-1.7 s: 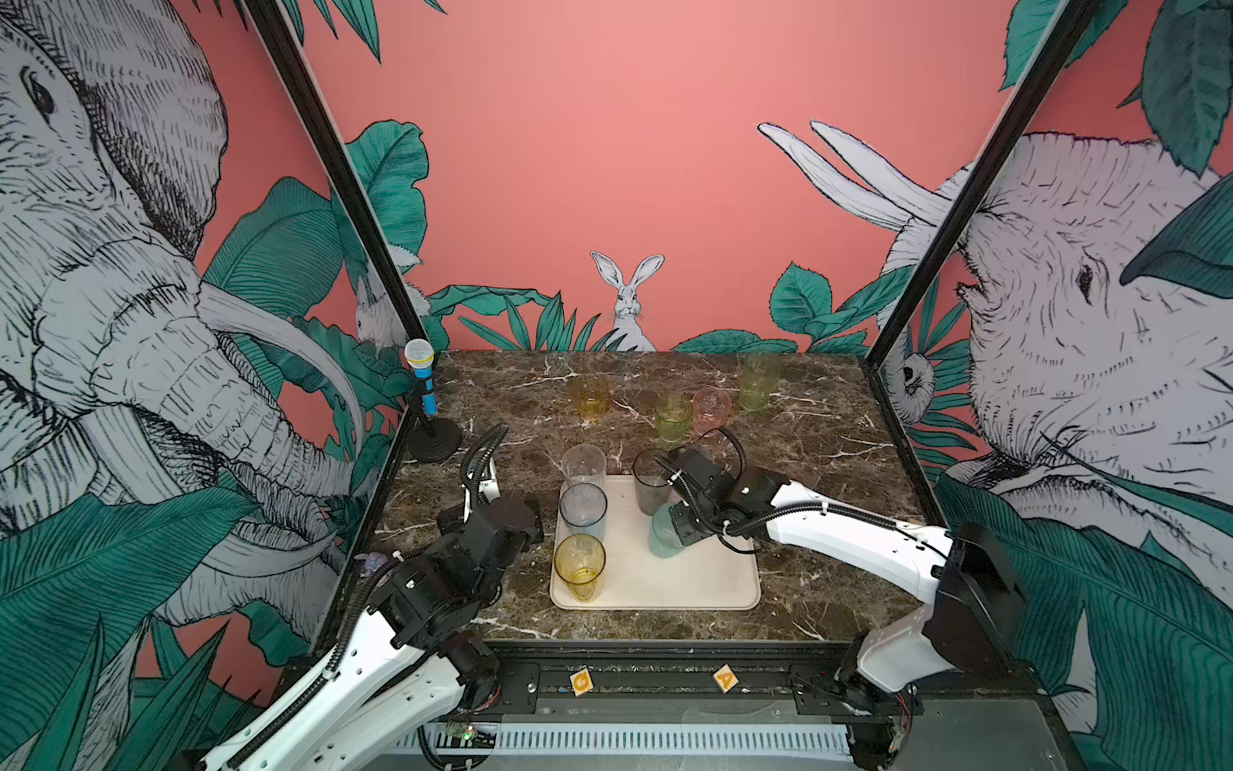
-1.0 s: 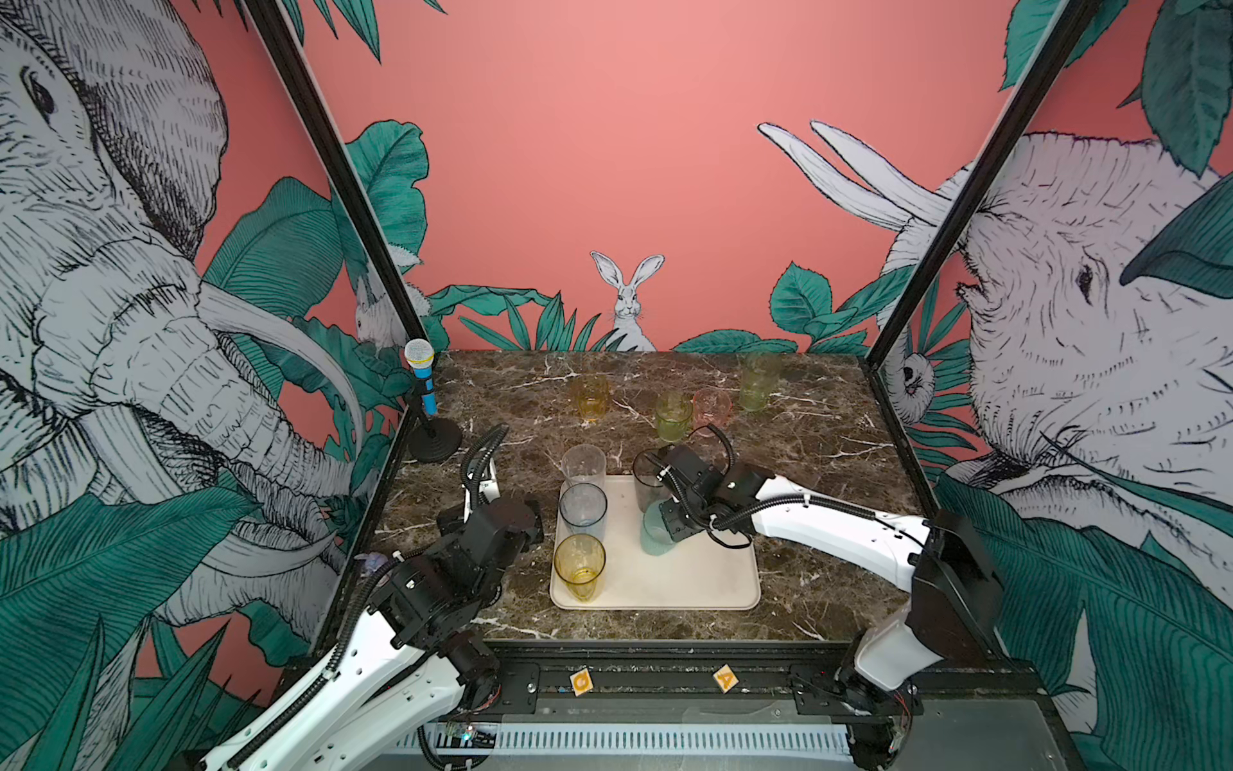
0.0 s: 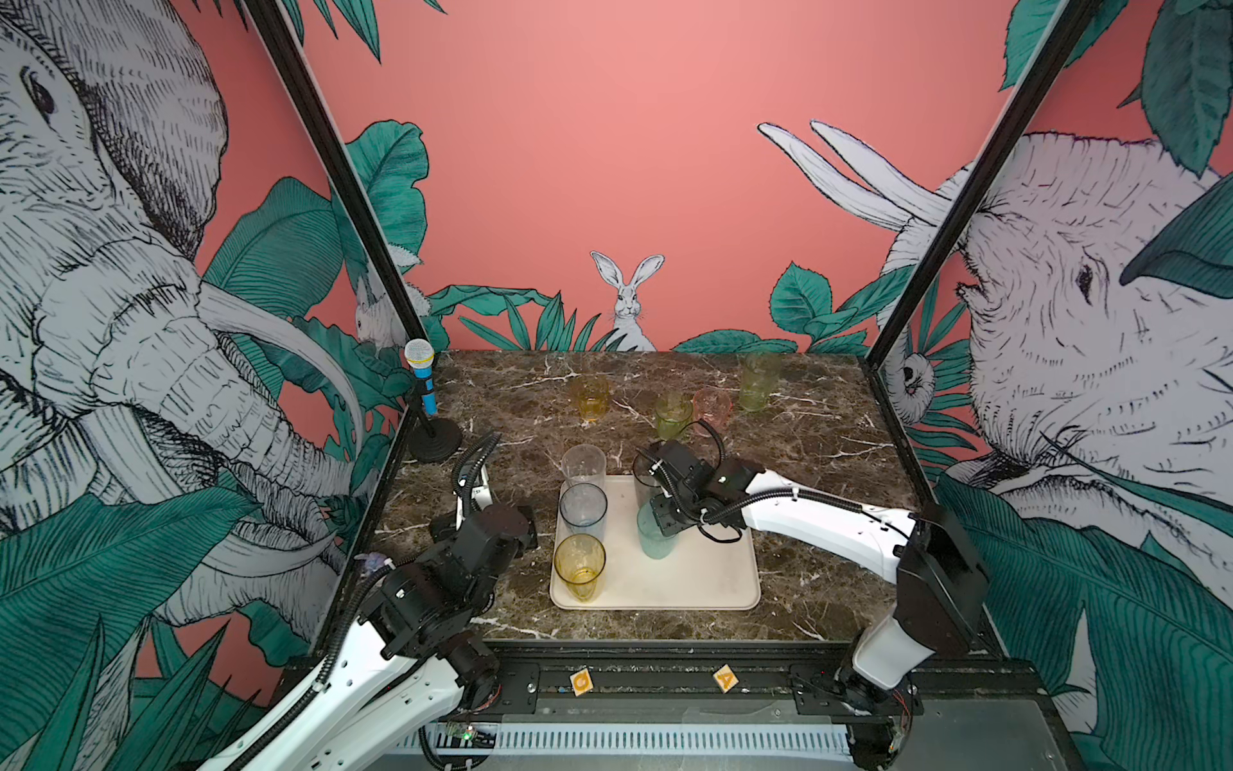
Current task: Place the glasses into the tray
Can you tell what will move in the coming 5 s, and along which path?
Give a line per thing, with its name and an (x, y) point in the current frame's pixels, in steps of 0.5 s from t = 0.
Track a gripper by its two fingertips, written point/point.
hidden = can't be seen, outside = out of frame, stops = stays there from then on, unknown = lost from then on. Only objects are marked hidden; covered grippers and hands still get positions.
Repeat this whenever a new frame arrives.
robot's left gripper: (463, 511)/(522, 502) (462, 512)/(522, 502) (459, 513)/(519, 503) (457, 515)/(517, 505) (454, 519)/(513, 508) (452, 522)/(512, 511) (450, 525)/(510, 513) (448, 527)/(508, 514) stops
robot's right gripper: (660, 516)/(674, 510) (656, 508)/(674, 501) (666, 468)/(689, 457) (705, 401)/(732, 393) (742, 368)/(768, 363) (757, 347)/(787, 346) (766, 338)/(801, 341) (772, 344)/(804, 350) (764, 356)/(793, 364) (764, 359)/(791, 367) (764, 369)/(785, 376)

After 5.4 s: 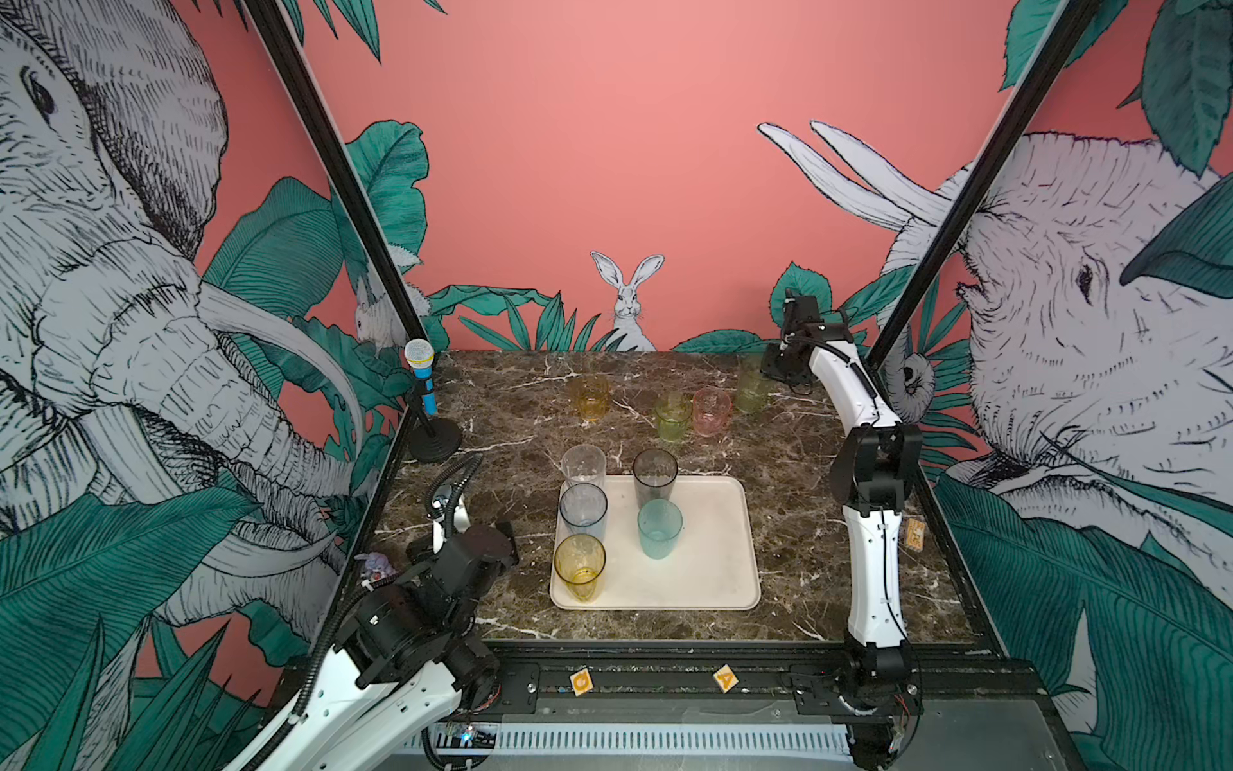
tall green glass: (753, 385) (749, 387) (760, 392) (771, 397) (782, 412) (770, 451) (758, 492) (742, 537) (721, 559) (694, 571) (678, 572)
robot's right gripper: (767, 373)/(779, 377) (770, 377)/(774, 379) (776, 385)/(780, 386) (791, 387)/(795, 387) (801, 403)/(805, 403) (792, 434)/(796, 434) (780, 477)/(785, 476) (759, 529)/(764, 527) (733, 547)/(737, 545) (707, 557)/(711, 555) (691, 559)/(695, 557)

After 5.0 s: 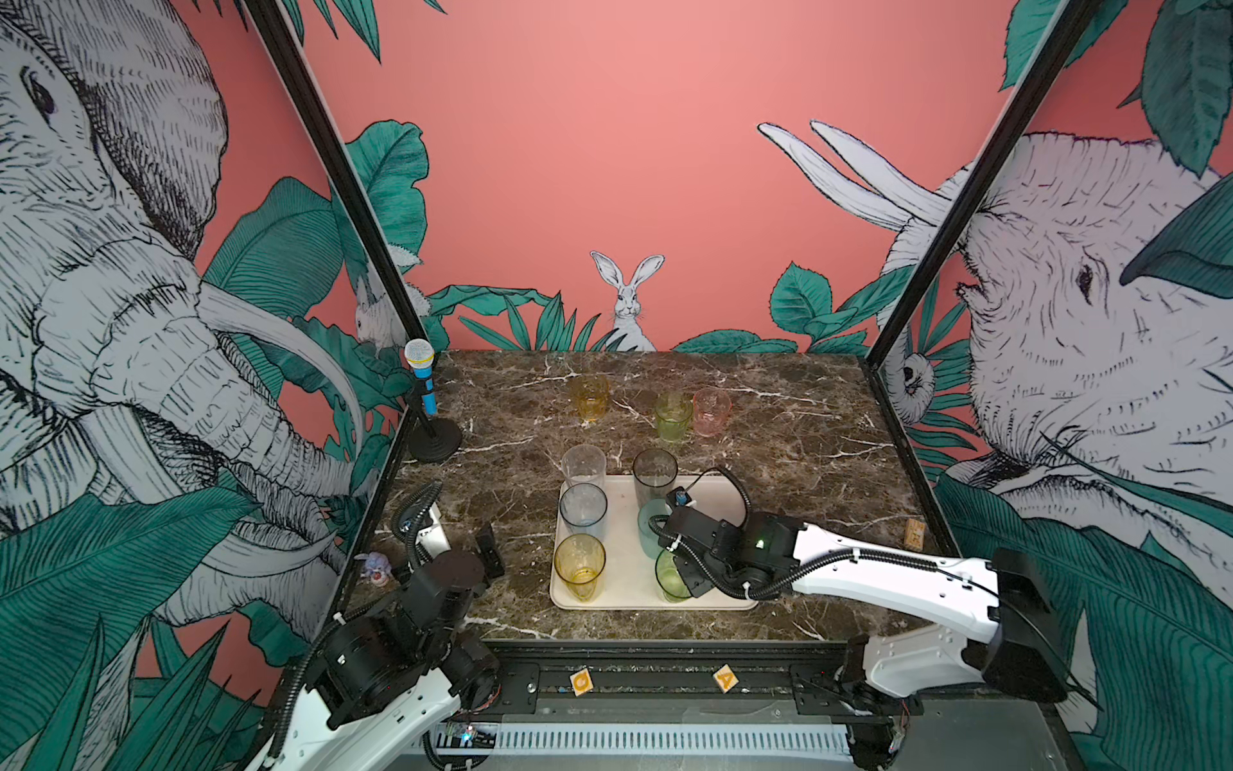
robot's left gripper: (434, 544)/(490, 526) (435, 544)/(490, 527) (435, 544)/(491, 527) (435, 544)/(490, 527) (435, 544)/(490, 527) (435, 543)/(491, 526) (434, 539)/(492, 525) (428, 530)/(489, 516) (439, 519)/(499, 506) (446, 509)/(507, 498) (444, 507)/(504, 495)
robot's right gripper: (691, 559)/(695, 557) (681, 559)/(685, 556) (673, 560)/(680, 556) (666, 559)/(683, 549) (666, 548)/(690, 533) (674, 500)/(701, 483) (690, 448)/(719, 433) (668, 411)/(696, 397) (628, 392)/(656, 378) (611, 390)/(637, 379) (603, 383)/(629, 375)

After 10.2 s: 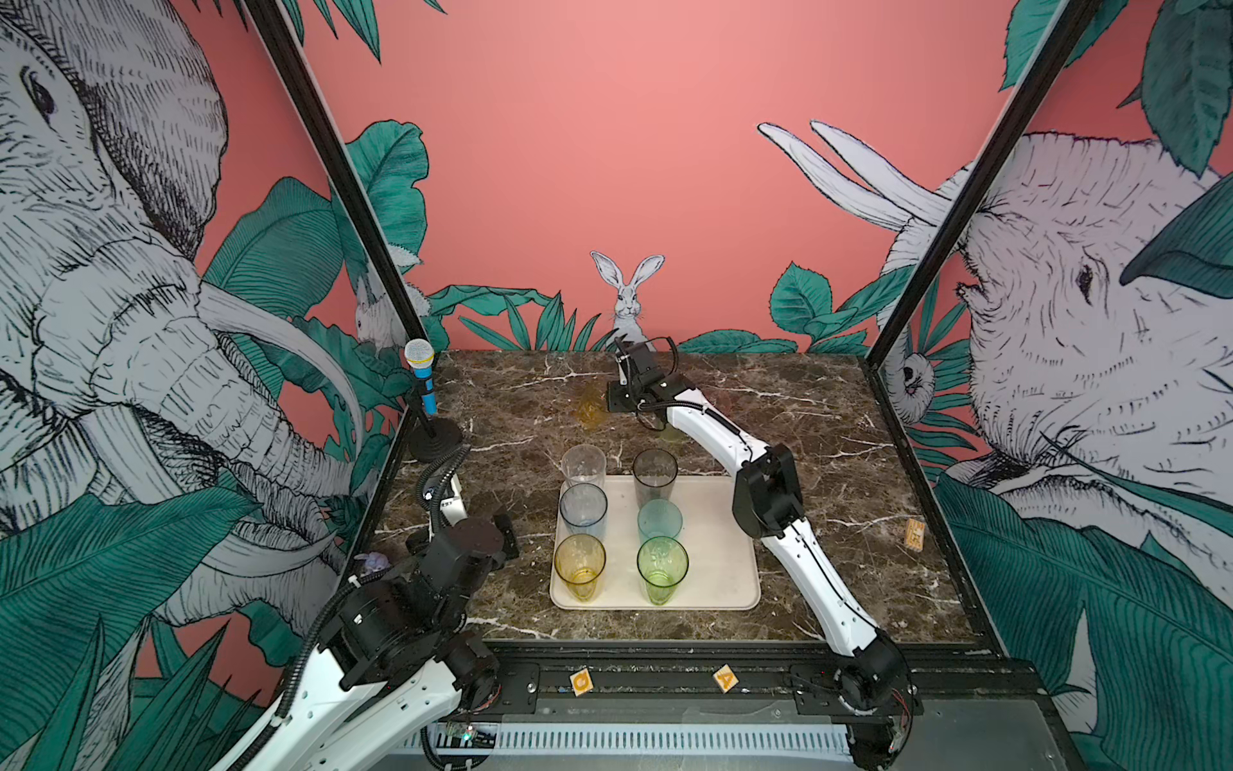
short amber glass: (593, 403) (591, 403) (604, 392) (616, 382) (658, 383) (705, 406) (729, 445) (730, 470) (724, 481) (719, 488) (713, 492)
robot's right gripper: (611, 396)/(615, 396) (610, 395)/(612, 395) (616, 393)/(619, 393) (635, 371)/(638, 370) (677, 368)/(679, 367) (725, 393)/(728, 392) (751, 440)/(754, 440) (751, 465)/(754, 464) (743, 475)/(746, 475) (737, 480)/(740, 480) (731, 483)/(733, 483)

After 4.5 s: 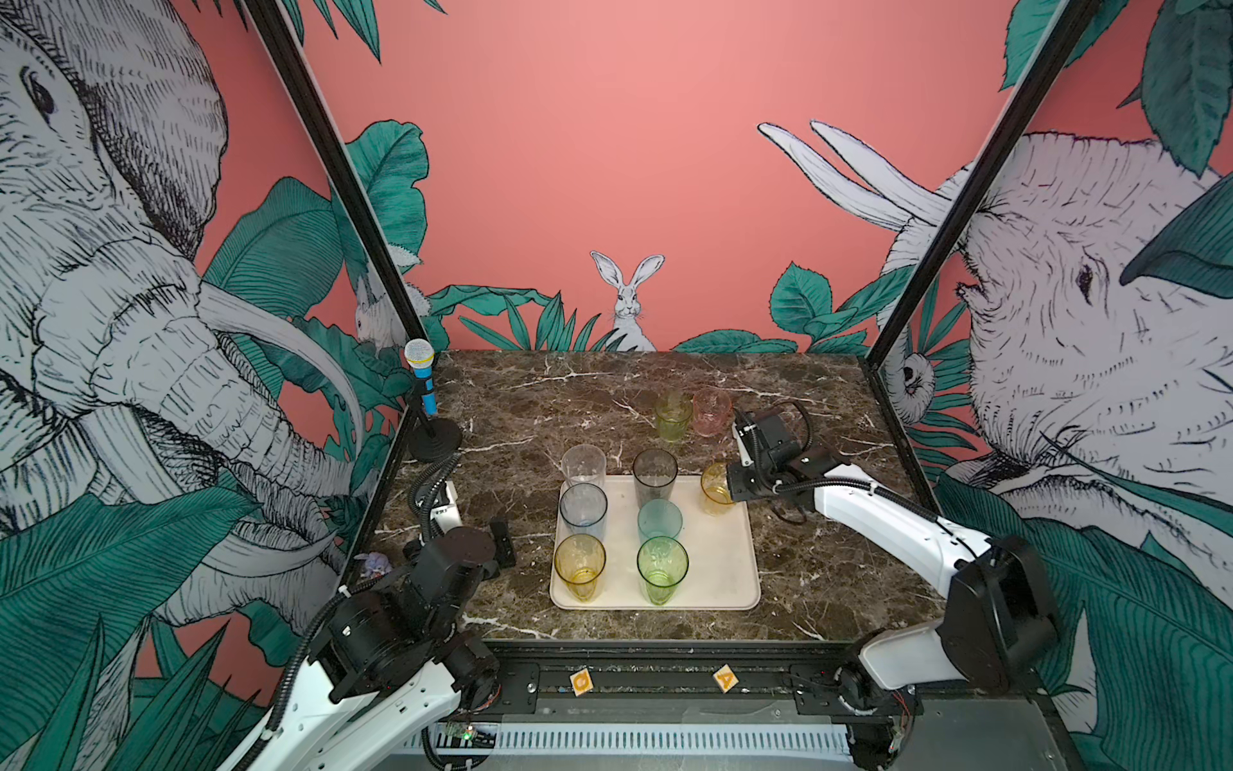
robot's right gripper: (737, 480)/(740, 480) (731, 483)/(733, 482) (725, 484)/(738, 482) (724, 473)/(743, 471) (724, 446)/(746, 443) (705, 405)/(728, 402) (689, 396)/(712, 396) (683, 401)/(706, 404) (679, 410)/(699, 414) (676, 419)/(694, 422) (673, 417)/(691, 420)

